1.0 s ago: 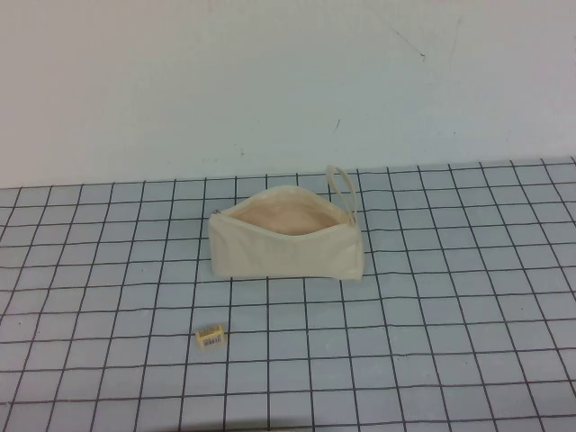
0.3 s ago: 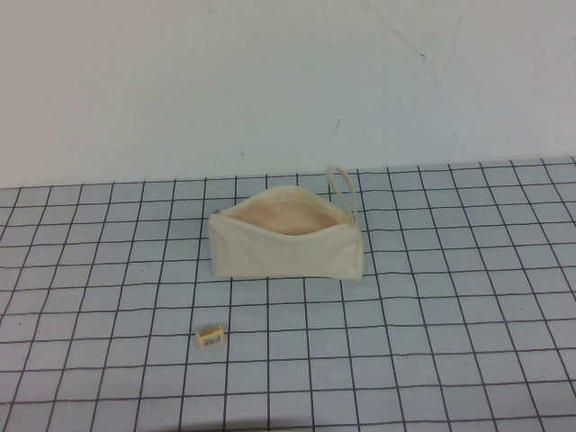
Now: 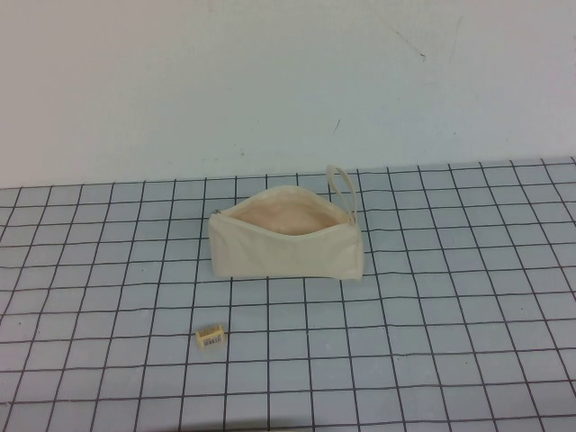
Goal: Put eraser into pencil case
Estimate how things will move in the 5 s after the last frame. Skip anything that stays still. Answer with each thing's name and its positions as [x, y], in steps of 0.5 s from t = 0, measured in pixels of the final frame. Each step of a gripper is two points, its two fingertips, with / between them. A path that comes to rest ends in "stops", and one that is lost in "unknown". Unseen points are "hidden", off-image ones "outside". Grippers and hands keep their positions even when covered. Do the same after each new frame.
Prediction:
robot's left gripper: outside outside outside outside [71, 250]/[71, 250] [197, 292]/[219, 311] [210, 333]/[220, 344] [227, 310]/[232, 315] [285, 166]/[305, 178] [234, 124]/[237, 126] outside

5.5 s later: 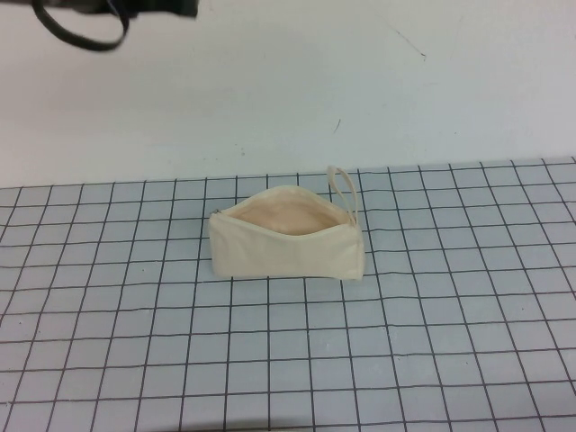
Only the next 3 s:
robot's left gripper: outside [123, 124]/[123, 124] outside outside outside outside outside

